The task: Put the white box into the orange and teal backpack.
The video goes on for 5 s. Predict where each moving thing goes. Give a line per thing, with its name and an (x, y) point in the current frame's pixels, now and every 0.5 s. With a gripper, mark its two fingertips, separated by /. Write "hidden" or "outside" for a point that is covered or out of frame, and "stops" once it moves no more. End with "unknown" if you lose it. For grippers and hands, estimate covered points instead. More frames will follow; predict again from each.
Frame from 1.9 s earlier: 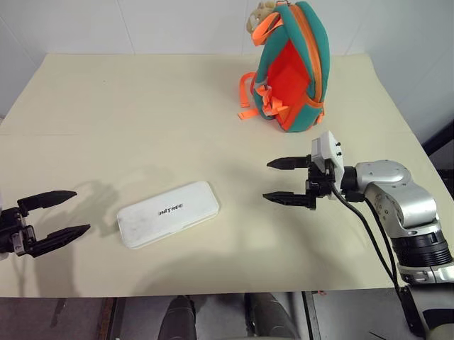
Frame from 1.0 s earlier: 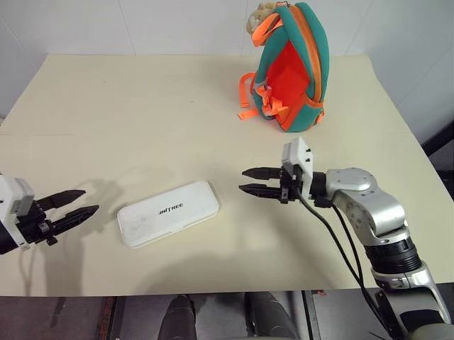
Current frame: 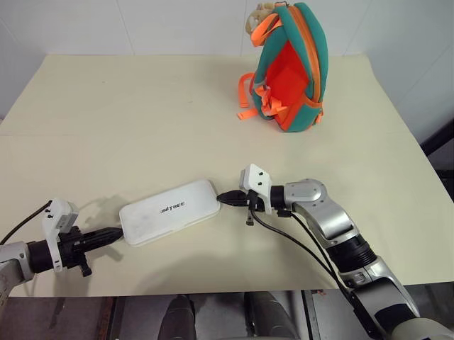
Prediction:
white box: (170, 212) (172, 208) (172, 208) (178, 210) (185, 211) (191, 212) stops
orange and teal backpack: (290, 71) (290, 71) (290, 71) (293, 71) (297, 72) stops
plush hamster zipper charm: (263, 18) (263, 18) (263, 18) (267, 20) (270, 21) stops
left gripper: (122, 229)/(124, 232) (123, 222)/(125, 225) (124, 227)/(126, 229) (130, 222)/(132, 226) (136, 218)/(138, 222) (142, 214)/(144, 218) (143, 215)/(144, 219) (131, 214)/(136, 218) (116, 200)/(129, 208) (130, 200)/(133, 205) (142, 200)/(137, 204)
right gripper: (217, 197)/(216, 199) (218, 197)/(217, 199) (219, 194)/(219, 196) (227, 201)/(226, 204) (234, 209)/(234, 212) (240, 217)/(239, 220) (244, 217)/(244, 221) (255, 208)/(255, 218) (262, 193)/(262, 224) (254, 194)/(254, 225) (248, 194)/(246, 225)

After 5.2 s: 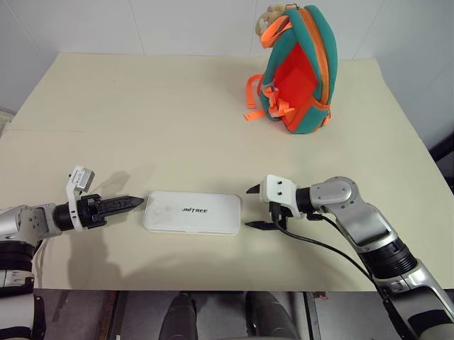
white box: (191, 212) (193, 212) (192, 210) (194, 207) (196, 205) (184, 177) (183, 162) (185, 162) stops
left gripper: (144, 200)/(139, 205) (155, 200)/(147, 207) (159, 200)/(150, 207) (164, 199)/(156, 205) (170, 198)/(162, 203) (160, 177)/(154, 183) (157, 167)/(153, 176) (161, 167)/(156, 175) (160, 166)/(156, 175) stops
right gripper: (245, 193)/(244, 224) (241, 189)/(241, 221) (240, 187)/(240, 219) (242, 187)/(242, 219) (244, 187)/(245, 219) (280, 145)/(262, 170) (335, 101)/(302, 115) (334, 86)/(302, 95) (328, 78)/(298, 85) (345, 76)/(317, 79) (328, 76)/(304, 83)

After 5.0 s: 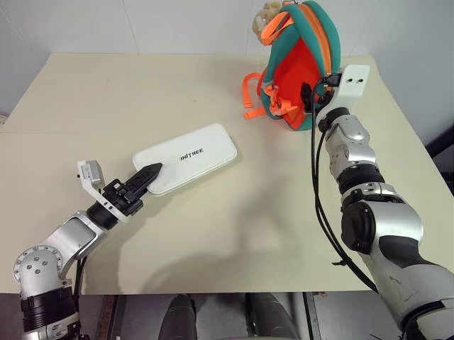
white box: (185, 159) (182, 159) (174, 153) (166, 149) (169, 149) (175, 151) (174, 154) (157, 160) (154, 159) (150, 158) (148, 157)
orange and teal backpack: (299, 68) (289, 69) (299, 96) (311, 127) (316, 137) (317, 137) (318, 137) (321, 137) (323, 131) (325, 125) (324, 122)
plush hamster zipper charm: (270, 20) (263, 18) (268, 44) (273, 75) (274, 85) (276, 83) (278, 82) (279, 82) (281, 77) (283, 71) (283, 68)
left gripper: (162, 164)/(157, 172) (159, 164)/(155, 173) (151, 156)/(147, 166) (143, 152)/(139, 161) (146, 151)/(142, 160) (151, 153)/(146, 161) (148, 156)/(144, 164) (129, 161)/(125, 171) (124, 161)/(120, 171) (120, 161)/(116, 171) (117, 161)/(113, 171)
right gripper: (328, 76)/(304, 83) (316, 82)/(307, 86) (324, 118)/(316, 120) (335, 159)/(328, 159) (345, 184)/(333, 191) (355, 205)/(336, 222) (338, 217)/(319, 244) (285, 168)/(262, 190) (287, 147)/(261, 163) (290, 126)/(260, 135) (285, 112)/(262, 115)

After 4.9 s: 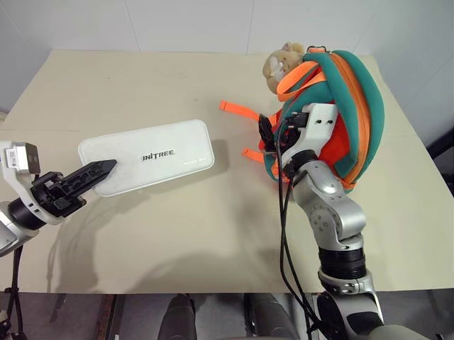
white box: (148, 157) (148, 157) (121, 142) (104, 125) (82, 103) (101, 118) (116, 130) (155, 143) (206, 144) hidden hidden
orange and teal backpack: (325, 122) (323, 122) (314, 127) (293, 145) (279, 164) (279, 164) (277, 158) (280, 156) (279, 156) (279, 155) (276, 154)
plush hamster zipper charm: (284, 68) (281, 68) (255, 88) (233, 130) (225, 169) (239, 183) (236, 177) (234, 172) (226, 169) (216, 160) (209, 158)
left gripper: (117, 161)/(113, 171) (118, 161)/(113, 171) (91, 147)/(87, 157) (69, 131)/(65, 142) (42, 113)/(38, 126) (60, 127)/(51, 127) (79, 139)/(66, 129) (120, 150)/(107, 129) (174, 147)/(165, 126) (224, 153)/(219, 136) (243, 162)/(242, 136)
right gripper: (287, 112)/(260, 115) (277, 115)/(270, 115) (244, 126)/(238, 127) (251, 172)/(245, 175) (270, 210)/(265, 215) (283, 208)/(278, 213) (278, 200)/(272, 204) (274, 198)/(269, 202) (268, 200)/(262, 204) (260, 199)/(255, 203) (255, 196)/(249, 199)

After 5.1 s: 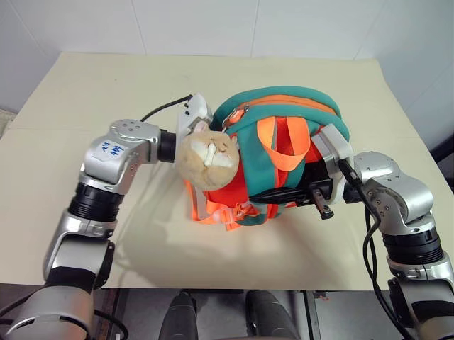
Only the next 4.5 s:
orange and teal backpack: (275, 154) (273, 154) (274, 154) (271, 154) (268, 154) (265, 156) (262, 158) (262, 160) (264, 162) (270, 162)
plush hamster zipper charm: (208, 158) (209, 158) (204, 153) (199, 149) (184, 140) (174, 154) (171, 178) (169, 189) (175, 186) (179, 187)
left gripper: (245, 164)/(245, 136) (194, 161)/(179, 127) (204, 178)/(190, 130) (207, 164)/(193, 131) (197, 142)/(186, 127) (184, 155)/(174, 140) (179, 179)/(171, 164) (170, 188)/(162, 173) (141, 180)/(131, 155) (111, 171)/(96, 139)
right gripper: (254, 195)/(248, 198) (253, 194)/(248, 198) (253, 194)/(248, 198) (252, 195)/(247, 198) (251, 195)/(245, 199) (247, 197)/(242, 201) (244, 200)/(239, 204) (249, 197)/(242, 206) (288, 178)/(277, 205) (349, 159)/(339, 191)

